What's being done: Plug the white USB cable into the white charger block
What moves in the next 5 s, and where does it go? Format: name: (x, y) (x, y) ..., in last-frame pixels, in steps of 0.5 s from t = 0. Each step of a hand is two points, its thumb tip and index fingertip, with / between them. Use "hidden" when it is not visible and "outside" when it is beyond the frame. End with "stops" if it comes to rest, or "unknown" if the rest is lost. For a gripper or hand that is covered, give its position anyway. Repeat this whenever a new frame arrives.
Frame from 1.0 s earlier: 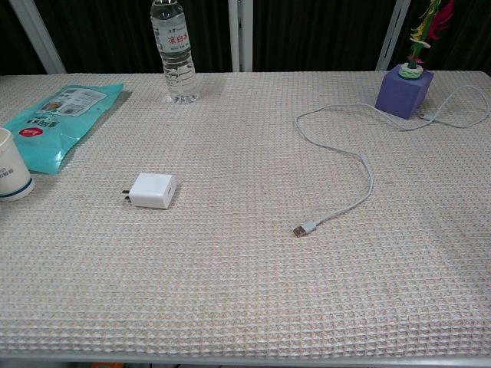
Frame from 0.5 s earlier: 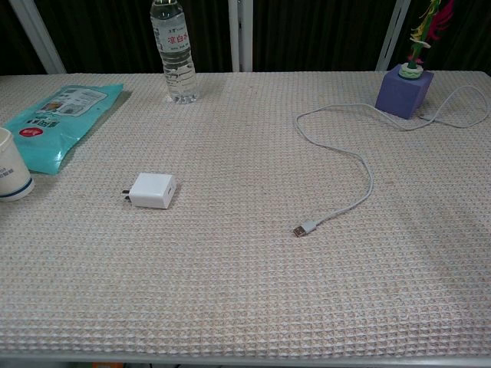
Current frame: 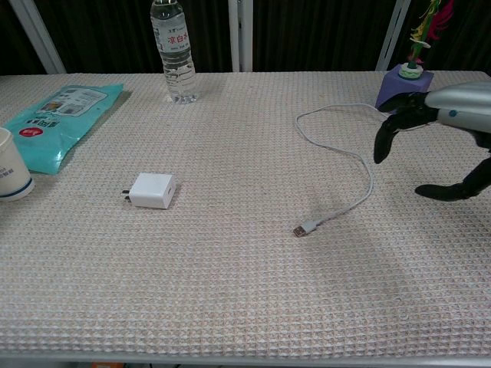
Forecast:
white USB cable: (377, 143) (377, 143) (377, 143) (377, 143) (377, 142) (385, 125) (397, 112) (398, 114) stops
left robot hand: outside outside outside outside outside outside (111, 171)/(140, 136) (139, 186)/(149, 169) (134, 193)/(144, 167) (138, 201)/(147, 169) (144, 200)/(150, 169)
right robot hand: (417, 190)/(377, 162) (337, 223)/(311, 205) (317, 233)/(295, 218) (316, 232)/(302, 222) (314, 226)/(304, 219) (348, 153)/(340, 143) (401, 89)/(393, 77) (404, 97)/(397, 86) (408, 102)/(400, 91) (412, 105)/(404, 95) (414, 107)/(406, 96)

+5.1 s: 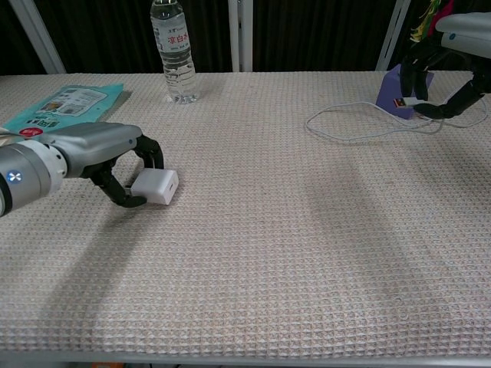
white charger block: (154, 186) (154, 123) (166, 100) (178, 91) (186, 87) (186, 88) (185, 89) (184, 92) (186, 97) (186, 97) (186, 108)
white USB cable: (400, 117) (389, 117) (371, 116) (359, 115) (355, 115) (353, 115) (353, 115) stops
left robot hand: (145, 200)/(150, 169) (149, 139)/(147, 108) (160, 115)/(154, 84) (172, 106)/(166, 75) (181, 103)/(173, 71) (180, 103)/(173, 71) (180, 105)/(173, 73) (178, 108)/(173, 75) (179, 113)/(176, 79) (181, 114)/(178, 79) (177, 119)/(174, 84)
right robot hand: (414, 107)/(407, 97) (362, 102)/(354, 91) (279, 102)/(274, 92) (234, 96)/(232, 86) (223, 97)/(222, 86) (220, 98)/(218, 87) (218, 98)/(216, 87) (217, 101)/(215, 90) (213, 105)/(211, 94) (213, 110)/(211, 87) (235, 125)/(229, 52)

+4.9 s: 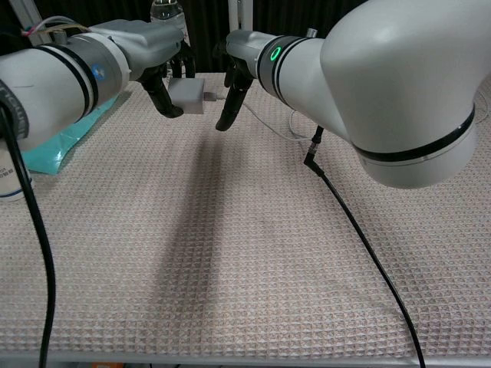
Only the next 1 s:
white charger block: (186, 96) (186, 156) (185, 157)
white USB cable: (352, 116) (347, 131) (346, 133)
left robot hand: (182, 112)/(177, 78) (160, 146)/(163, 106) (13, 83)/(18, 11)
right robot hand: (219, 128)/(216, 56) (298, 113)/(282, 35) (432, 81)/(420, 28)

